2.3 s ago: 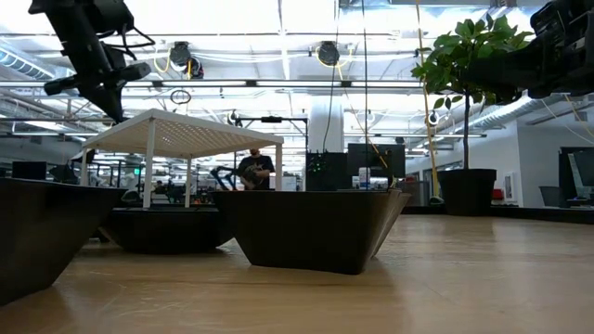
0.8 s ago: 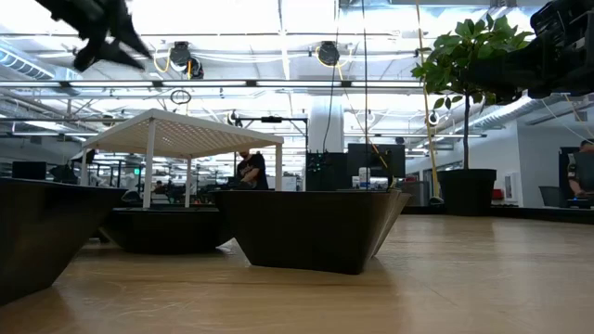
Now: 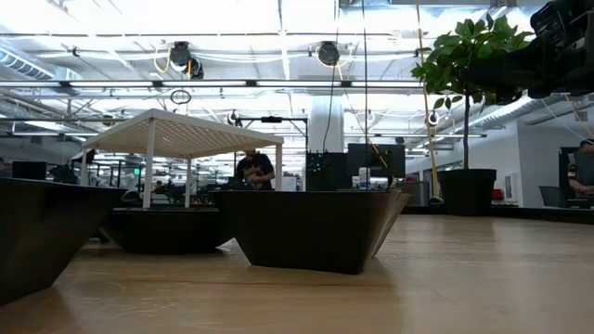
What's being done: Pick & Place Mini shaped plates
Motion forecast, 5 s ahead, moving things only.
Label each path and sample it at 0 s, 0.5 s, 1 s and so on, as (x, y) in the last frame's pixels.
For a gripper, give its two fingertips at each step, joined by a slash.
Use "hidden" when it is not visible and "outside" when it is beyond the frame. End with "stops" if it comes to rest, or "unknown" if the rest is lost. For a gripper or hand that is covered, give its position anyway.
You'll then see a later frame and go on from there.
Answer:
robot's left gripper: outside outside (236, 14)/outside (200, 145)/(178, 146) (199, 200)/(179, 216) (215, 202)/(198, 216) (195, 224)/(181, 234) (190, 225)/(182, 232) (188, 226)/(185, 230) stops

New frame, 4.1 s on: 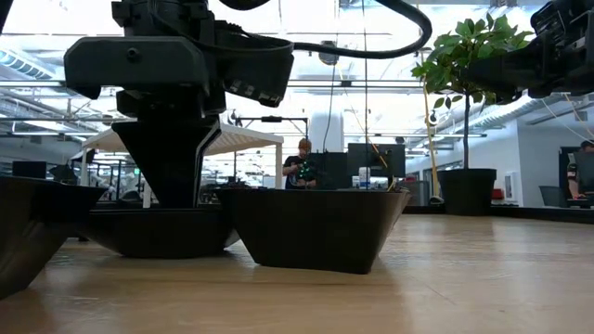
robot's left gripper: (188, 226)/(186, 229) (188, 226)/(187, 228) (189, 226)/(187, 228) (191, 172)/(189, 172) (218, 82)/(218, 79) (194, 196)/(185, 201) (201, 213)/(191, 221) (191, 222)/(180, 229) (194, 215)/(181, 222) (209, 172)/(202, 175) (197, 208)/(193, 212)

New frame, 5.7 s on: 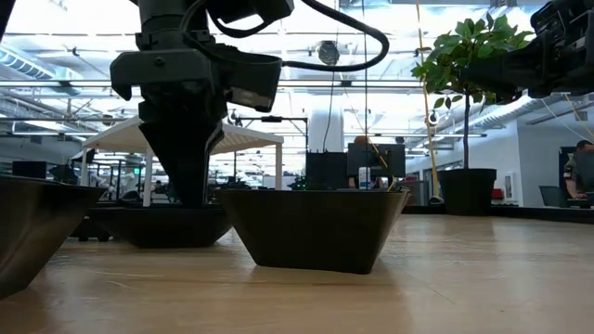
shallow black shaped plate: (163, 226) (163, 221) (205, 103) (205, 25) (190, 50) (173, 75) (159, 94) (152, 106) (145, 115) hidden hidden
robot's left gripper: (200, 214)/(199, 214) (206, 196)/(206, 196) (230, 67)/(230, 67) (212, 2)/(212, 2) (191, 42)/(191, 42) (159, 64)/(159, 64) (148, 89)/(148, 89) (141, 99)/(141, 99) (137, 109)/(137, 109) (130, 114)/(132, 114) (131, 108)/(141, 108)

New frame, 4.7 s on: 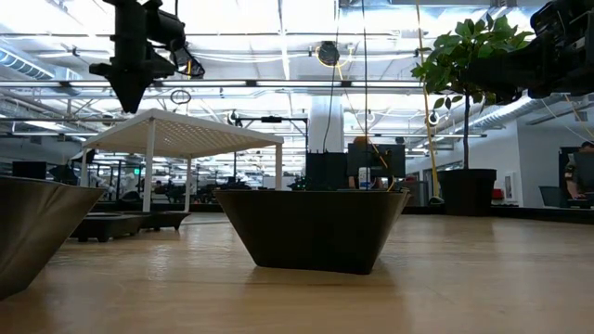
black star-shaped plate: (313, 228) (313, 228) (313, 228) (313, 228) (313, 228) (313, 228) (313, 228) (313, 228) (313, 228) (312, 228) (293, 227)
robot's left gripper: (127, 114)/(132, 114) (157, 80)/(167, 75) outside outside outside outside outside (259, 142)/(278, 129) (259, 204)/(289, 206) (257, 206)/(289, 208) (248, 224)/(277, 229)

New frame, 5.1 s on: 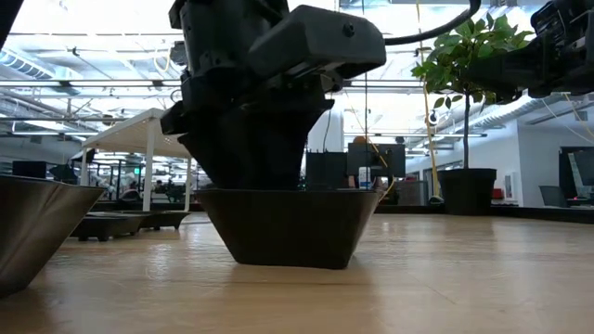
black star-shaped plate: (289, 226) (304, 228) (344, 232) (342, 232) (342, 232) (342, 232) (342, 232) (316, 161) (285, 72) (252, 1) (217, 26)
robot's left gripper: (253, 224)/(283, 228) (277, 221)/(308, 223) (293, 226)/(323, 223) (273, 229)/(303, 228) (277, 227)/(307, 226) (278, 226)/(307, 226) (278, 225)/(308, 225) (289, 225)/(296, 225) (311, 142)/(312, 142) outside (207, 31)/(208, 31)

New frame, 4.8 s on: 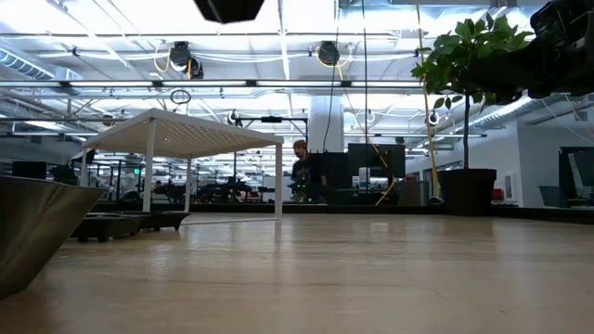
black star-shaped plate: (228, 3) (199, 61) (195, 109) hidden hidden hidden hidden hidden hidden hidden hidden
robot's left gripper: (222, 8)/(223, 8) (190, 60)/(190, 60) (188, 114)/(188, 114) (182, 127)/(183, 127) (180, 118)/(190, 118) (168, 70)/(178, 66) (87, 47)/(89, 32) outside outside (17, 182)/outside (8, 214)/outside

